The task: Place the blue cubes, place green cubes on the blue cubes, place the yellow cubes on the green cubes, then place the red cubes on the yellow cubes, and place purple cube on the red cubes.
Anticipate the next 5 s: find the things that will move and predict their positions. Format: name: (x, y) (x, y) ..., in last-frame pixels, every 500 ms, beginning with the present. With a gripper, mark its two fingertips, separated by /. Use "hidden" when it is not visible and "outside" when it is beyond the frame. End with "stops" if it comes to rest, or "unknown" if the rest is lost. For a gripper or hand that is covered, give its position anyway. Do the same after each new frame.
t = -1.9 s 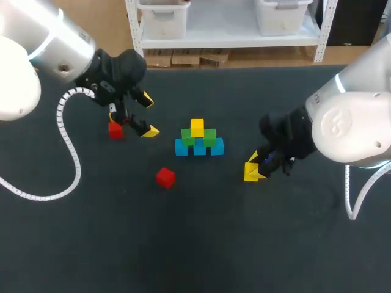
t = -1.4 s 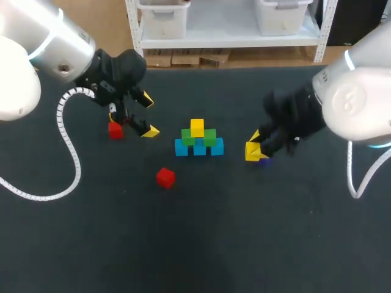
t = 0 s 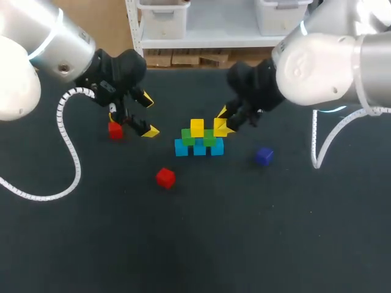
yellow cube: (221, 128) (217, 127) (213, 127) stops
robot's left gripper: (150, 105)/(154, 133) (150, 105)/(154, 133) (150, 105)/(154, 133) (150, 105)/(154, 133) (150, 105)/(154, 133) (150, 105)/(154, 133) (150, 105)/(154, 133) (150, 105)/(154, 133) (150, 105)/(154, 133) (149, 104)/(154, 132) (134, 90)/(133, 121)
robot's right gripper: (222, 130)/(222, 120) (216, 129)/(216, 120) (214, 129)/(213, 120) (213, 129)/(213, 120) (212, 129)/(212, 120) (212, 129)/(211, 120) (212, 135)/(211, 115) (219, 132)/(218, 106) (249, 127)/(249, 102) (263, 129)/(262, 103) (264, 129)/(263, 103)

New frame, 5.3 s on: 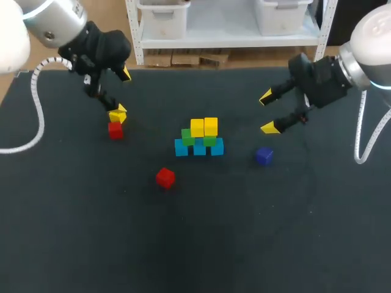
yellow cube: (118, 115) (118, 115) (118, 115) (118, 115) (118, 115) (118, 115) (118, 115) (118, 115) (118, 115) (120, 115) (124, 101)
robot's left gripper: (127, 80)/(122, 110) (122, 79)/(113, 107) (117, 85)/(106, 110) (119, 91)/(108, 115) (120, 95)/(107, 118) (121, 99)/(108, 121) (123, 98)/(109, 119) (122, 97)/(109, 118) (121, 103)/(112, 116) (121, 108)/(117, 116) (124, 95)/(120, 102)

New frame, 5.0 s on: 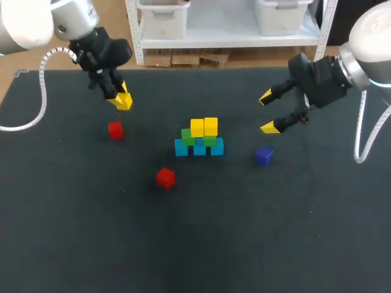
yellow cube: (124, 101) (135, 106) (156, 116) (164, 120) (169, 121) (175, 121) (179, 123) (181, 125) stops
robot's left gripper: (124, 95)/(120, 102) (134, 99)/(131, 107) (154, 108)/(154, 118) (163, 114)/(164, 125) (166, 112)/(166, 122) (173, 113)/(173, 123) (178, 115)/(177, 125) (179, 117)/(179, 127) stops

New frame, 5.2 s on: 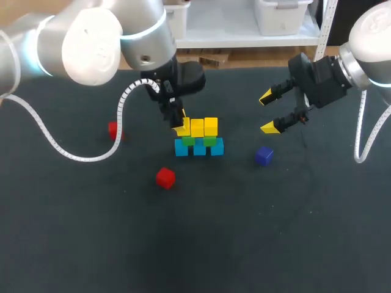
robot's left gripper: (182, 119)/(182, 129) (182, 120)/(181, 129) (182, 120)/(182, 129) (182, 118)/(182, 132) (183, 104)/(182, 130) (159, 100)/(158, 129) (126, 105)/(129, 133) (111, 113)/(114, 139) (108, 118)/(109, 143) (111, 117)/(110, 141) (113, 124)/(112, 135)

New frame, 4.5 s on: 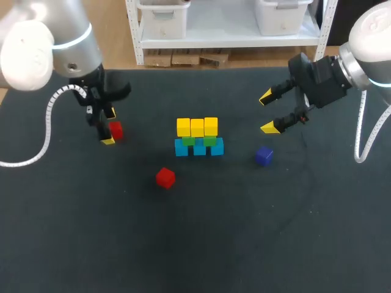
red cube: (115, 130) (115, 130) (118, 128) (126, 117) (140, 106) (161, 105) (179, 110) (189, 114) stops
robot's left gripper: (111, 117)/(110, 141) (113, 124)/(112, 135) (115, 125)/(115, 133) (122, 112)/(122, 120) (135, 95)/(136, 105) (159, 98)/(159, 108) (182, 104)/(181, 114) (189, 108)/(188, 117) stops

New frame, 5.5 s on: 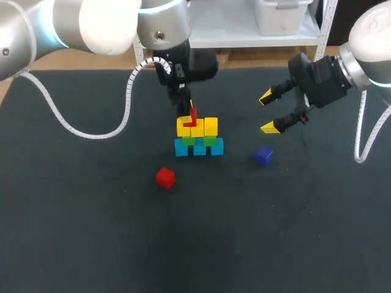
red cube: (166, 178) (166, 178) (166, 178) (166, 178) (166, 178) (166, 178) (166, 178) (167, 178) (169, 177) (189, 177) (221, 186)
robot's left gripper: (188, 111)/(188, 120) (188, 112)/(187, 121) (189, 101)/(188, 118) (179, 91)/(174, 119) (166, 110)/(156, 139) (163, 140)/(147, 171) (167, 157)/(152, 187) (168, 165)/(156, 190) (166, 171)/(162, 181) (184, 171)/(182, 182) (221, 181)/(221, 192)

